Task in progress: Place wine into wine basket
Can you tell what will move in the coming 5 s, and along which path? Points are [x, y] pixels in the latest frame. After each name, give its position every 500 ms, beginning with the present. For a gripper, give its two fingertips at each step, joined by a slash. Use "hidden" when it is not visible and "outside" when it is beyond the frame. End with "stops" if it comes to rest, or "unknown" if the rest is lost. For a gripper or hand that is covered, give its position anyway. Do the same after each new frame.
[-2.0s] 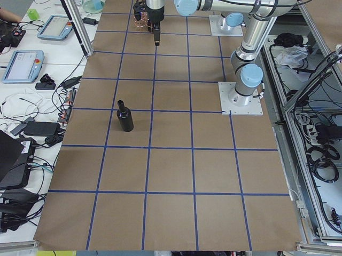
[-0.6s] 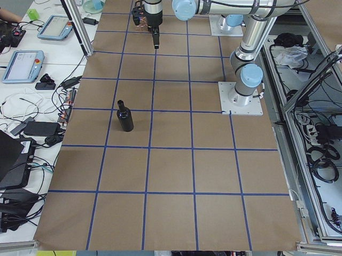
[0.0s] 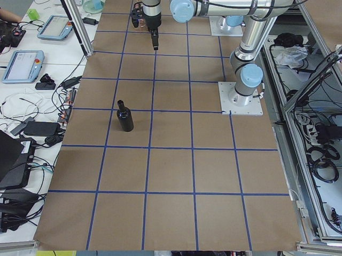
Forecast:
robot's left gripper: [156, 50]/[155, 37] [152, 56]/[151, 44] [143, 77]/[142, 64] [130, 97]/[132, 83] [123, 110]/[127, 95] [121, 113]/[124, 100] [120, 113]/[123, 101] [119, 112]/[122, 103] [120, 113]/[122, 103] [120, 113]/[122, 104] [121, 111]/[122, 106]

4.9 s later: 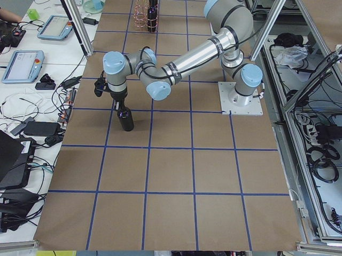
dark wine bottle: [125, 117] [126, 114] [132, 94] [139, 72] [149, 57] [165, 54] [168, 54] [170, 54] stops
robot's left gripper: [121, 111]/[122, 106] [122, 108]/[123, 103] [122, 88]/[123, 83] [131, 63]/[131, 58] [150, 46]/[150, 43] [164, 46]/[163, 42] [165, 47]/[164, 43] [165, 47]/[165, 43] [166, 47]/[165, 42] [162, 39]/[160, 29] [151, 39]/[151, 28]

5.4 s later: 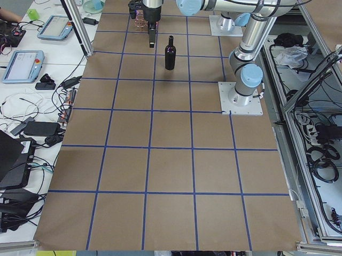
robot's left gripper: [152, 47]/[151, 36] [155, 50]/[154, 39] [158, 52]/[156, 41] [159, 52]/[157, 40] [160, 52]/[159, 40] [161, 51]/[159, 40] [161, 50]/[159, 38] [162, 46]/[160, 34] [166, 39]/[163, 27] stops
robot's right gripper: [157, 11]/[162, 4] [159, 32]/[165, 25] [164, 43]/[169, 35] [167, 44]/[171, 37] [170, 42]/[172, 38] [170, 41]/[172, 38] [167, 27]/[169, 24] outside outside outside outside

